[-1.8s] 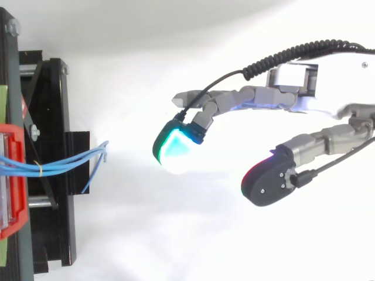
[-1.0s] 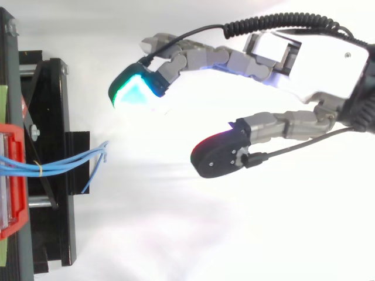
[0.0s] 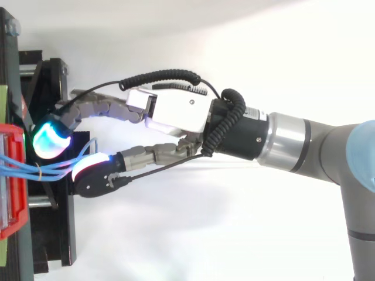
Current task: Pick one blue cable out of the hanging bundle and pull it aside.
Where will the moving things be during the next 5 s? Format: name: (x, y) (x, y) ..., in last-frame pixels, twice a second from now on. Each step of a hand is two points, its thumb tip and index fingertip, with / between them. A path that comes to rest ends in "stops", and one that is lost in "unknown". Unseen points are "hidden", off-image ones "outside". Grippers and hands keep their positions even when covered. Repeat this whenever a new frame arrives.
blue cable: (57, 170) (58, 170) (58, 169) (60, 173) (63, 184) (62, 176) (60, 170) (60, 168) stops
blue cable: (60, 164) (60, 164) (61, 164) (62, 169) (62, 181) (61, 173) (60, 168) stops
blue cable with yellow tie: (62, 176) (62, 175) (63, 175) (64, 178) (66, 191) (66, 188) (65, 180) stops
robot hand with glowing fingertips: (73, 179)/(45, 156) (75, 176)/(50, 160) (76, 174)/(55, 164) (79, 200)/(62, 185) (77, 229)/(60, 210) (57, 233)/(45, 221) (58, 220)/(46, 211) (59, 207)/(47, 200) (61, 195)/(48, 188) (62, 184)/(49, 178) (70, 208)/(57, 200)

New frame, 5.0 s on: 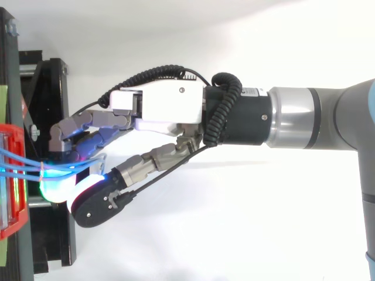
blue cable: (60, 166) (66, 155) (68, 150) (70, 149) (73, 158) (74, 166) (78, 172) (79, 170) (81, 167) (80, 158) (81, 152)
blue cable: (60, 168) (62, 159) (63, 157) (63, 155) (64, 159) (64, 168) (63, 176) (64, 175) (64, 173) (65, 165) (66, 160)
blue cable with yellow tie: (64, 177) (66, 169) (66, 169) (66, 172) (67, 181) (67, 190) (66, 198) (66, 197) (67, 193) (67, 184) (68, 180)
robot hand with glowing fingertips: (70, 208)/(57, 200) (66, 191)/(54, 184) (67, 184)/(55, 178) (66, 182)/(55, 177) (68, 176)/(60, 181) (64, 184)/(58, 190) (52, 189)/(48, 197) (52, 188)/(49, 196) (55, 185)/(53, 193) (48, 172)/(51, 184) (58, 175)/(57, 178)

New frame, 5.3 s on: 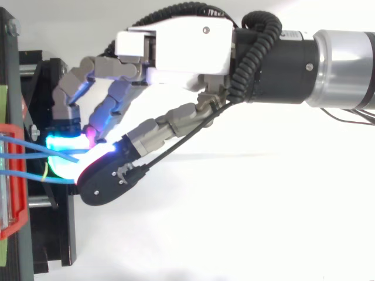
blue cable: (82, 152) (83, 150) (84, 149) (86, 139) (87, 138) (89, 132) (91, 127) (92, 124) (94, 121) (96, 120) (97, 119)
blue cable: (67, 157) (68, 155) (69, 152) (69, 144) (69, 147) (69, 145) (69, 143) (69, 143) stops
blue cable with yellow tie: (69, 181) (69, 178) (69, 174) stops
robot hand with glowing fingertips: (76, 186)/(68, 177) (82, 184)/(75, 175) (88, 182)/(81, 174) (82, 156)/(86, 163) (96, 166)/(95, 157) (116, 174)/(98, 152) (97, 146)/(94, 149) (98, 141)/(101, 144) (99, 135)/(108, 140) (110, 133)/(117, 135) (122, 130)/(127, 131)

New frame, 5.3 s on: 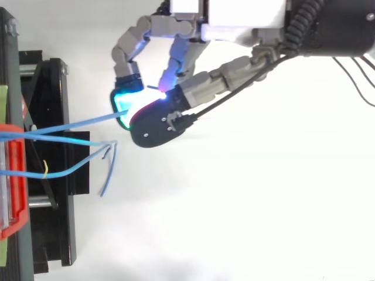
blue cable: (98, 119) (100, 124) (102, 129) (103, 137) (103, 140) (103, 141) stops
blue cable: (67, 140) (65, 144) (63, 146) (62, 149) (62, 151) stops
robot hand with glowing fingertips: (128, 129)/(132, 128) (159, 129)/(162, 128) (183, 131)/(183, 131) (187, 140)/(185, 142) (187, 144)/(185, 145) (186, 146)/(183, 148) (185, 148)/(182, 151) stops

